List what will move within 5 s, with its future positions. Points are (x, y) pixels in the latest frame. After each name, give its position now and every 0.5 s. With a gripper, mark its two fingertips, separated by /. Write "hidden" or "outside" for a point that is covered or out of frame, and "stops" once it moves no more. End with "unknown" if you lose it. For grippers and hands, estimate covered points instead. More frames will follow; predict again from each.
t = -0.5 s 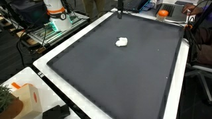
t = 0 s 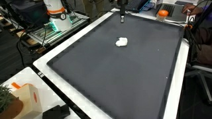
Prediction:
gripper: (122, 22)/(122, 23) (121, 21)/(120, 23) (125, 20)/(123, 22) (127, 24)/(126, 23) (122, 28)/(121, 23) (116, 30)/(116, 23) (116, 29)/(117, 22) (116, 34)/(118, 27) (116, 33)/(119, 27) (116, 27)/(119, 21) (117, 22)/(120, 15)

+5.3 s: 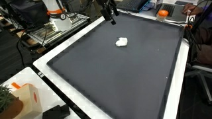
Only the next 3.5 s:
gripper: (115, 24)/(118, 16) (111, 40)/(112, 29) (113, 43)/(114, 32) (115, 45)/(116, 33) (116, 44)/(117, 33) (116, 35)/(117, 25) (114, 26)/(116, 19) (116, 26)/(118, 20)

